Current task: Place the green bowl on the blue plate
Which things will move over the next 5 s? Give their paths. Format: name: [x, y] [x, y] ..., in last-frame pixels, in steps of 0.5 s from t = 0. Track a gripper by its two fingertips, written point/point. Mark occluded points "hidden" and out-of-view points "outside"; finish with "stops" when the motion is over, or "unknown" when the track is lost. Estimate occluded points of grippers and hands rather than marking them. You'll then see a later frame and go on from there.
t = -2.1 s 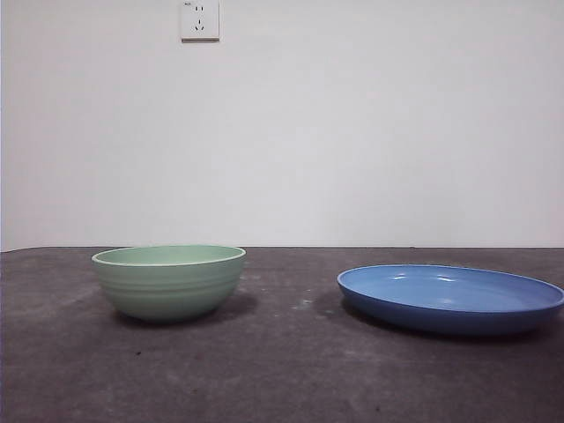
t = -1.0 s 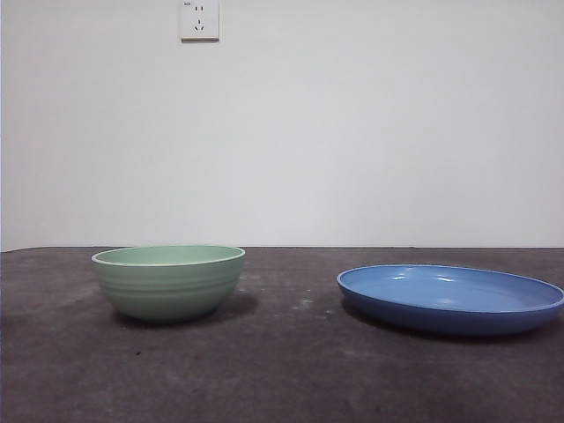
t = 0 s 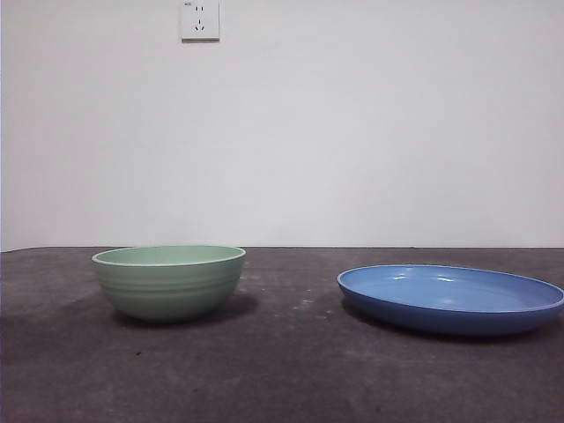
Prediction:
green bowl: [168, 283] [168, 283] [168, 283] [168, 283] [168, 283] [168, 283] [167, 282] [193, 239] [279, 160] [371, 171] [423, 234]
left gripper: outside outside outside [48, 140]/[110, 110] [79, 231]/[141, 216] [93, 270]/[137, 259] [104, 273]/[124, 267] [134, 227]/[143, 225] [217, 156]/[225, 154] [305, 173]/[314, 170] [354, 231]/[364, 229]

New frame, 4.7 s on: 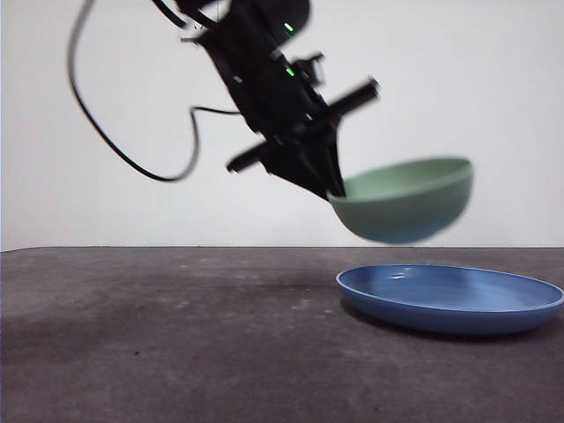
green bowl: [401, 200] [436, 255] [440, 273] stops
left gripper: [334, 202]/[343, 199] [367, 249]/[376, 247] [365, 261]/[380, 250] [344, 196]/[373, 182] [308, 116]/[347, 99] [220, 20]/[257, 0] [130, 5]/[165, 0] outside outside outside outside

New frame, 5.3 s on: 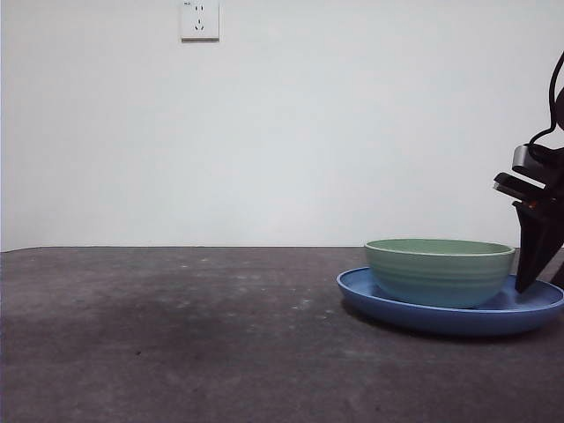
green bowl: [440, 273] [435, 267] [366, 196] [291, 222] [270, 255] [271, 271] stops
blue plate: [450, 300] [448, 295] [373, 224] [296, 251] [275, 283] [276, 298] stops
right gripper: [519, 292]/[539, 298] [529, 285]/[537, 288] [456, 217]/[462, 220] [382, 244]/[388, 246] [363, 265]/[381, 274] [365, 262]/[400, 279] [423, 107]/[459, 131] [478, 10]/[510, 47] [496, 1]/[517, 22] [505, 4]/[513, 13] [506, 5]/[512, 12]

